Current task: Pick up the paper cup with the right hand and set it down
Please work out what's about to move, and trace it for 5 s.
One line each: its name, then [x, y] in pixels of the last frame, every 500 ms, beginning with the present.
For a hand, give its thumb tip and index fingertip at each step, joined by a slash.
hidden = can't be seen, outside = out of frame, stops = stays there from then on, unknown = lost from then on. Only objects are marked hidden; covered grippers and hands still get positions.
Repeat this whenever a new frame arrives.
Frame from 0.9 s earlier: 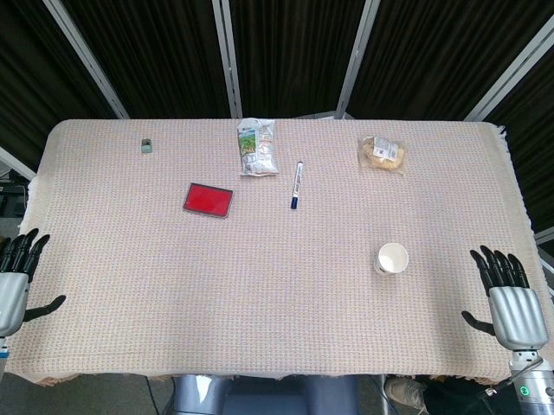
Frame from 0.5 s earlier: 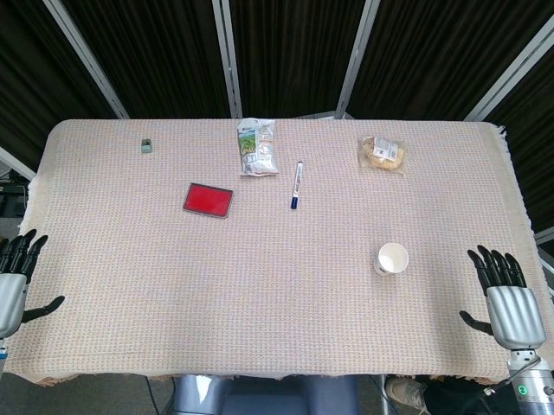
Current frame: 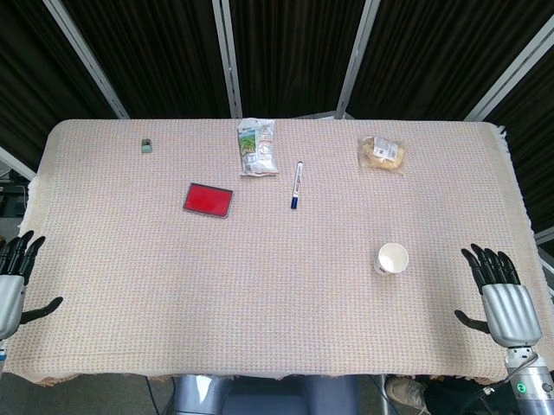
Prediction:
white paper cup: [391, 259] [391, 259] [391, 259] [391, 259] [391, 261] [384, 259] [373, 249] [379, 244] [395, 242] [404, 239] [404, 240]
right robot hand: [455, 311]/[461, 250] [430, 299]/[428, 247] [410, 291]/[406, 245] [395, 283]/[391, 241] [388, 278]/[385, 245] [380, 271]/[379, 247] [369, 258]/[371, 236] [377, 252]/[381, 231] [397, 248]/[401, 220] [404, 247]/[407, 215] [395, 251]/[398, 228]

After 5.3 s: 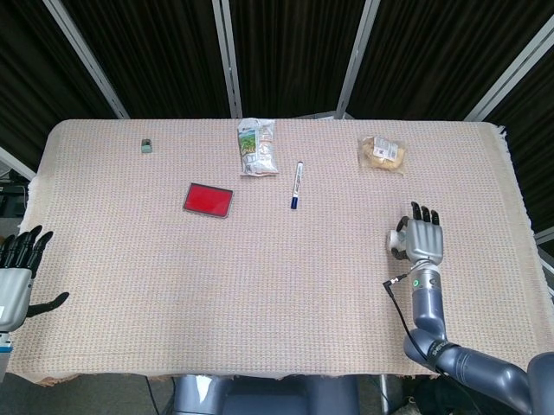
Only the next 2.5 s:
white paper cup: [404, 240] [396, 235] [378, 223] [380, 230] [390, 239] [399, 242]
right robot hand: [393, 249]/[397, 231] [383, 241]/[390, 225] [369, 227]/[378, 211] [373, 232]/[384, 218] [383, 240]/[399, 222] [392, 246]/[415, 220]

